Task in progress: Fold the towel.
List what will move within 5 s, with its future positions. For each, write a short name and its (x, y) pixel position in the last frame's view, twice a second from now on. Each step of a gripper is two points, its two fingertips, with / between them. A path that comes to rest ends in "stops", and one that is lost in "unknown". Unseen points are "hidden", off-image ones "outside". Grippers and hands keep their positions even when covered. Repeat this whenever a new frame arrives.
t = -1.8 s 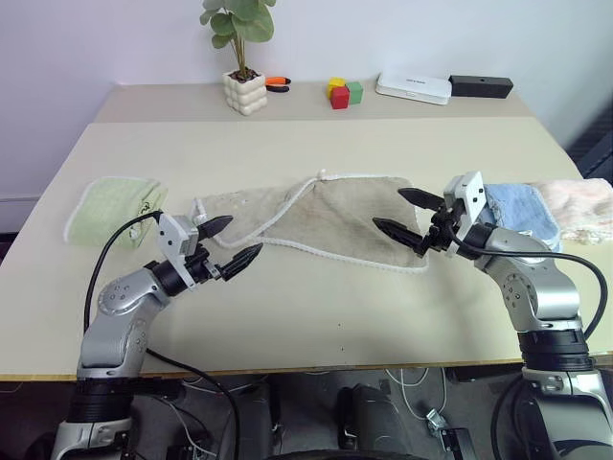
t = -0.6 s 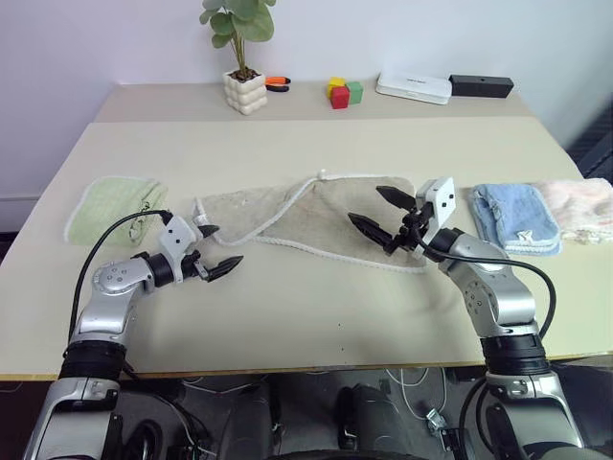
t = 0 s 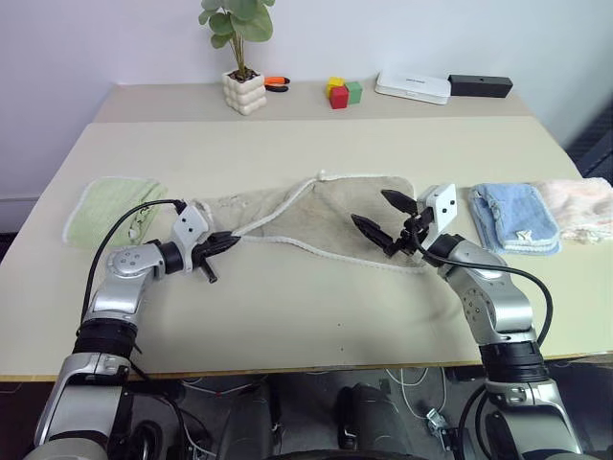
beige towel with white trim: (321, 218) (315, 226) (310, 230) (308, 231) (309, 234) (313, 241) (314, 245) (314, 244) (315, 242) (306, 201) (284, 121)
left gripper: (237, 234)/(240, 238) (222, 257)/(225, 261) (214, 274)/(216, 279) (216, 277)/(218, 281) (216, 271)/(219, 275) (219, 269)/(222, 273) (223, 269)/(226, 272) (226, 270)/(229, 274) (228, 271)/(231, 275) (205, 180)/(209, 184) (149, 54)/(153, 57)
right gripper: (381, 192)/(351, 216) (400, 178)/(371, 206) (404, 175)/(380, 199) (391, 187)/(377, 197) (389, 207)/(385, 210) (401, 227)/(392, 237) (416, 217)/(395, 237) (404, 210)/(393, 221) (397, 205)/(393, 207) (402, 149)/(398, 152) (410, 55)/(405, 57)

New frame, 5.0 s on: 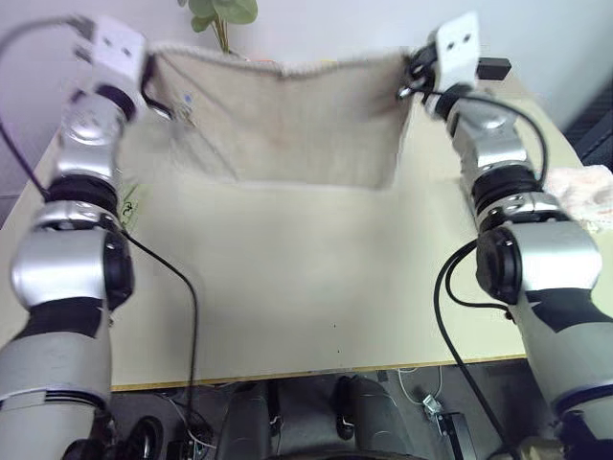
beige towel with white trim: (284, 121) (288, 171) (289, 214) (289, 242) (292, 229) stops
left gripper: (149, 54)/(153, 57) (179, 172)/(183, 177) (176, 243)/(180, 250) (165, 273)/(169, 279) (175, 204)/(180, 211) (183, 203)/(188, 208) (185, 201)/(195, 211) (187, 168)/(200, 178) (229, 172)/(236, 176) (229, 195)/(241, 197) (203, 195)/(235, 206)
right gripper: (410, 55)/(405, 57) (397, 166)/(392, 172) (412, 223)/(408, 230) (431, 254)/(427, 262) (420, 198)/(415, 205) (412, 191)/(407, 197) (408, 196)/(401, 206) (416, 166)/(406, 176) (386, 176)/(378, 180) (393, 198)/(380, 198) (444, 201)/(410, 196)

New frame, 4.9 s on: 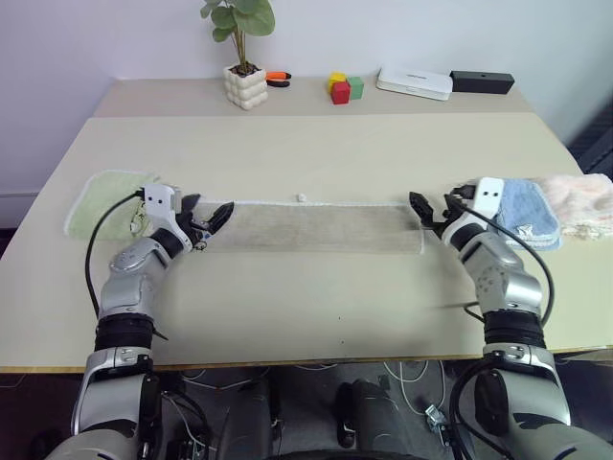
beige towel with white trim: (288, 226) (288, 226) (288, 226) (296, 227) (309, 230) (313, 231) (300, 230) (287, 229) (280, 229) stops
left gripper: (200, 195)/(234, 203) (215, 196)/(239, 217) (229, 197)/(244, 230) (228, 201)/(243, 237) (225, 202)/(241, 238) (222, 203)/(238, 239) (218, 205)/(236, 241) (215, 207)/(235, 242) (213, 207)/(234, 242) (215, 204)/(235, 240) (208, 218)/(231, 242)
right gripper: (446, 195)/(410, 193) (434, 223)/(410, 209) (422, 250)/(411, 225) (425, 249)/(418, 226) (436, 241)/(432, 230) (424, 230)/(420, 226) (374, 232)/(370, 230) (323, 233)/(319, 234) (301, 217)/(291, 226) (321, 176)/(297, 198) (333, 187)/(318, 209)

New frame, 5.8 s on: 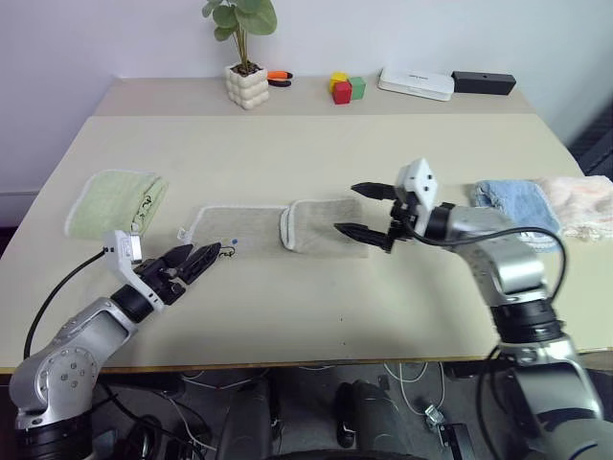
beige towel with white trim: (280, 229) (280, 229) (286, 229) (289, 227) (315, 217) (324, 220) (329, 224) (332, 226) stops
left gripper: (193, 245)/(220, 244) (205, 255)/(216, 248) (206, 235)/(212, 229) (212, 235)/(216, 233) (303, 204)/(307, 202) (336, 209)/(346, 217) (354, 216)/(371, 236) (346, 191)/(366, 209) (326, 172)/(329, 172) (317, 192)/(321, 193) (307, 202)/(312, 207)
right gripper: (351, 187)/(334, 225) (365, 193)/(352, 235) (364, 193)/(349, 233) (368, 190)/(351, 229) (418, 191)/(400, 226) (430, 177)/(408, 210) (434, 168)/(409, 200) (418, 149)/(392, 172) (349, 169)/(345, 171) (357, 194)/(353, 195) (363, 210)/(358, 210)

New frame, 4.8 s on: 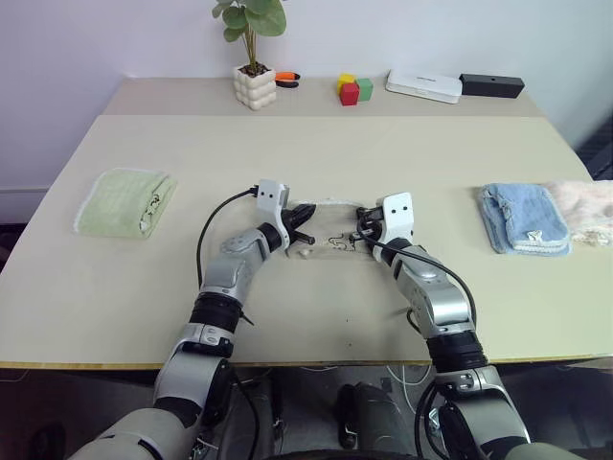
beige towel with white trim: (332, 228) (330, 228) (328, 227) (322, 227) (399, 170) (515, 159) (531, 173) (520, 188) (519, 198) stops
left gripper: (312, 204)/(316, 206) (293, 197)/(302, 211) (270, 189)/(285, 217) (266, 187)/(284, 219) (271, 182)/(291, 213) (286, 179)/(304, 209) (289, 183)/(305, 215) (288, 189)/(303, 224) stops
right gripper: (362, 209)/(358, 210) (358, 216)/(354, 215) (351, 225)/(348, 221) (343, 230)/(339, 226) (421, 172)/(417, 167) (540, 163)/(537, 157) (552, 183)/(549, 177) (536, 207)/(533, 201) (537, 201)/(525, 194) (549, 167)/(513, 159) (514, 149)/(468, 148)

